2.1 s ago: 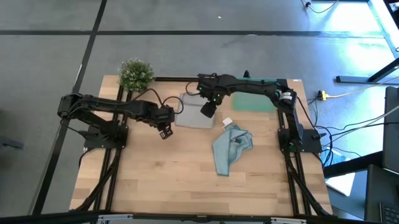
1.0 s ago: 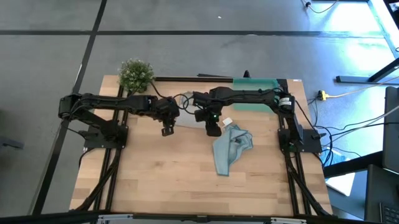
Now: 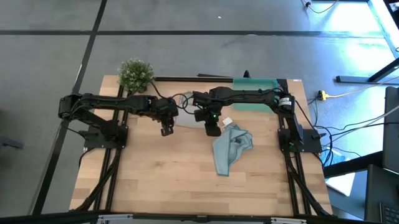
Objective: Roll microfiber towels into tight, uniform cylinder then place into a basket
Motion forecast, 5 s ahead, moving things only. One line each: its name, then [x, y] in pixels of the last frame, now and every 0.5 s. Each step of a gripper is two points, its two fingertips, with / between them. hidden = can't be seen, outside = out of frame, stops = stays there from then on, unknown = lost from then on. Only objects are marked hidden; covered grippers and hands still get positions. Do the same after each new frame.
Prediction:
robot's left gripper: [173, 118]/[174, 122] [166, 125]/[167, 128] [165, 125]/[166, 129] [168, 125]/[169, 128] [169, 124]/[170, 127] [169, 124]/[170, 127] [169, 124]/[170, 127] [169, 124]/[170, 127] [172, 124]/[173, 128] stops
robot's right gripper: [207, 133]/[206, 130] [211, 128]/[211, 125] [211, 123]/[211, 120] [209, 127]/[208, 124] [208, 127]/[207, 124] [207, 127]/[206, 123] [207, 127]/[206, 123] [209, 131]/[207, 124] [208, 127]/[208, 125] [206, 129]/[206, 128] [205, 130]/[205, 130]

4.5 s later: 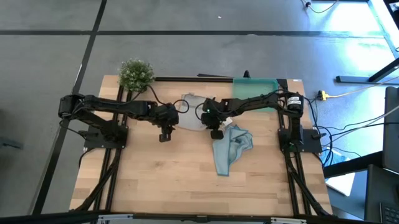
robot's left gripper: [175, 126]/[175, 129] [175, 124]/[175, 128] [175, 124]/[175, 128] [175, 124]/[175, 128] [181, 119]/[181, 122] [181, 116]/[182, 119] [180, 115]/[180, 118] [182, 119]/[182, 122] [184, 119]/[184, 121] [189, 114]/[189, 114] [189, 115]/[189, 115]
robot's right gripper: [206, 129]/[206, 128] [205, 130]/[205, 130] [206, 120]/[206, 120] [213, 115]/[213, 115] [213, 115]/[213, 115] [212, 116]/[212, 116] [212, 116]/[212, 116] [212, 116]/[212, 116] [211, 116]/[211, 116] [213, 119]/[213, 118] [213, 119]/[213, 118]

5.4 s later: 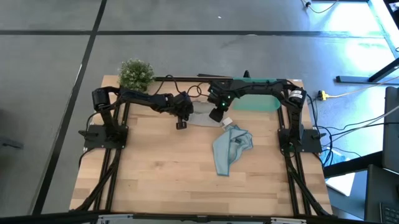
gray microfiber towel: [203, 114] [203, 114] [203, 114] [203, 114] [203, 114] [202, 115] [198, 119] stops
robot's left gripper: [189, 116]/[189, 116] [190, 115]/[190, 115] [192, 112]/[192, 112] [192, 108]/[192, 109] [191, 104]/[191, 107] [183, 101]/[184, 104] [176, 105]/[177, 108] stops
robot's right gripper: [215, 118]/[216, 115] [210, 119]/[211, 115] [211, 123]/[213, 119] [213, 124]/[214, 120] [213, 124]/[214, 120] [212, 124]/[213, 120] [207, 130]/[206, 126] [208, 131]/[207, 127] stops

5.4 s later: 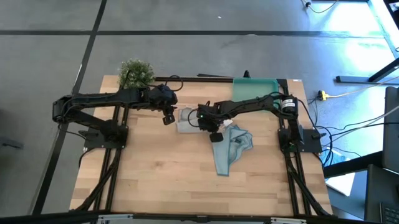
gray microfiber towel: [197, 121] [198, 120] [200, 121] [200, 117] [201, 115] [201, 116] [201, 117] [203, 120] [204, 126] [203, 137] [203, 136]
robot's left gripper: [176, 104]/[177, 107] [176, 104]/[177, 107] [176, 104]/[177, 107] [177, 107]/[177, 110] [176, 116]/[177, 119] [184, 115]/[184, 118] [185, 104]/[186, 107] [193, 105]/[193, 108] [186, 105]/[186, 109] [188, 117]/[188, 120] [189, 127]/[189, 130]
robot's right gripper: [209, 129]/[209, 129] [205, 128]/[205, 128] [210, 126]/[210, 126] [208, 115]/[208, 115] [206, 117]/[206, 117] [205, 120]/[205, 120] [206, 120]/[206, 120] [207, 121]/[207, 121] [212, 133]/[212, 133] [215, 139]/[215, 138] [215, 137]/[214, 137]

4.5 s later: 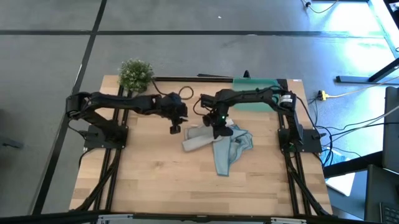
gray microfiber towel: [203, 137] [203, 136] [203, 134] [203, 131] [203, 131] [203, 131] [203, 130] [203, 130] stops
robot's left gripper: [188, 117]/[188, 120] [189, 127]/[189, 130] [189, 130]/[188, 133] [189, 130]/[188, 133] [185, 122]/[185, 125] [192, 128]/[192, 131] [191, 127]/[190, 130] [192, 122]/[192, 125] [192, 125]/[192, 128] [191, 126]/[191, 129] [189, 126]/[189, 129]
robot's right gripper: [215, 139]/[215, 138] [215, 137]/[214, 137] [213, 128]/[213, 128] [212, 123]/[212, 123] [213, 122]/[213, 122] [213, 122]/[213, 122] [213, 122]/[213, 122] [213, 123]/[213, 123] [213, 122]/[213, 122] [214, 118]/[215, 116] [215, 107]/[216, 104]

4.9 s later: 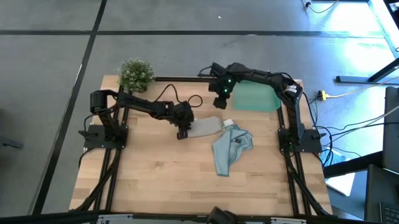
robot's right gripper: [216, 108]/[217, 105] [216, 114]/[215, 110] [216, 129]/[214, 124] [214, 130]/[212, 125] [210, 129]/[208, 124] [210, 129]/[208, 124] [210, 129]/[208, 124] [210, 129]/[208, 124] [210, 129]/[208, 124] [210, 128]/[208, 123] [210, 129]/[208, 119]

